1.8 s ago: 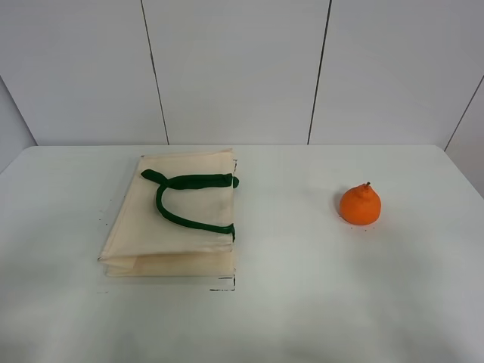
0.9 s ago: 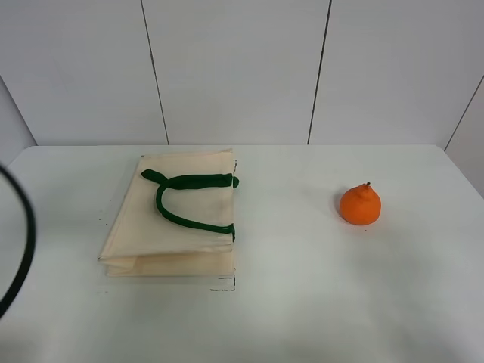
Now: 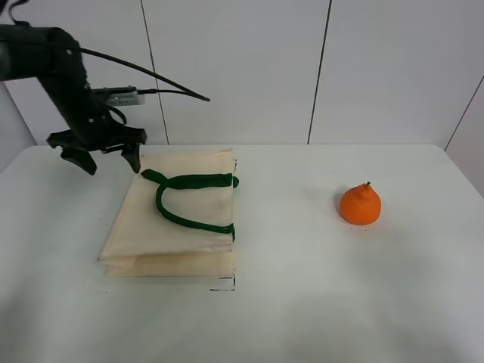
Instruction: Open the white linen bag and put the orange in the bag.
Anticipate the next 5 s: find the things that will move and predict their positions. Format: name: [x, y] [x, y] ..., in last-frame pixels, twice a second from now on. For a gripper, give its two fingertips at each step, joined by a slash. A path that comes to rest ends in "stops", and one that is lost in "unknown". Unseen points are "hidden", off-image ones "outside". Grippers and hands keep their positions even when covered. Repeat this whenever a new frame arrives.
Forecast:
white linen bag with green handles: [174, 215] [174, 215] [174, 215] [174, 215] [173, 209] [174, 199] [181, 190] [184, 186] stops
orange: [360, 205] [360, 205] [360, 205] [360, 205] [360, 205] [360, 205] [360, 205] [360, 205] [360, 205] [361, 205] [367, 192]
left gripper: [93, 175]/[138, 172] [144, 194]/[185, 194] [151, 201]/[175, 200] [159, 208]/[166, 207] [155, 144]/[159, 143] [146, 67]/[151, 65] [139, 50]/[143, 49] [135, 42]/[140, 42] stops
right gripper: outside outside outside outside outside outside [378, 186]/[433, 183] [350, 178]/[398, 174] [345, 194]/[389, 188] [345, 206]/[381, 199] [357, 196]/[380, 187]

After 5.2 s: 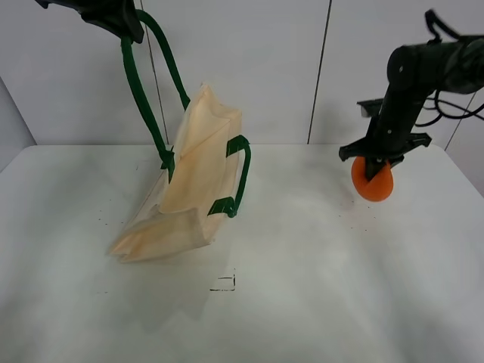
white linen bag with green handles: [185, 186] [185, 187] [186, 187] [186, 187] [188, 189] [191, 191] stops
orange: [372, 178] [343, 117] [288, 136] [233, 156] [203, 174] [191, 192] [182, 204] stops
right gripper: [368, 181]/[383, 170] [335, 119]/[357, 110] [275, 134]/[305, 130] [215, 148]/[252, 151] [219, 157]/[260, 160] [273, 163]/[314, 161] [330, 164]/[372, 160] [360, 166]/[405, 165] [403, 202]/[457, 199] [470, 281]/[481, 279] outside

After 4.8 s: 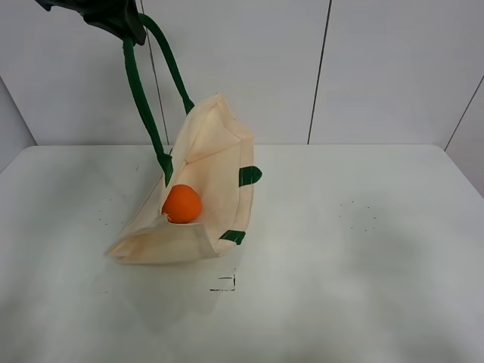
white linen bag with green handles: [193, 193] [193, 193] [197, 209] stops
left gripper: [140, 45]/[144, 44] [140, 45]/[144, 44] [178, 120]/[184, 119] [163, 144]/[185, 145] [139, 166]/[175, 168] [90, 183]/[124, 184] [40, 199]/[73, 201] [0, 212]/[32, 214] outside outside outside

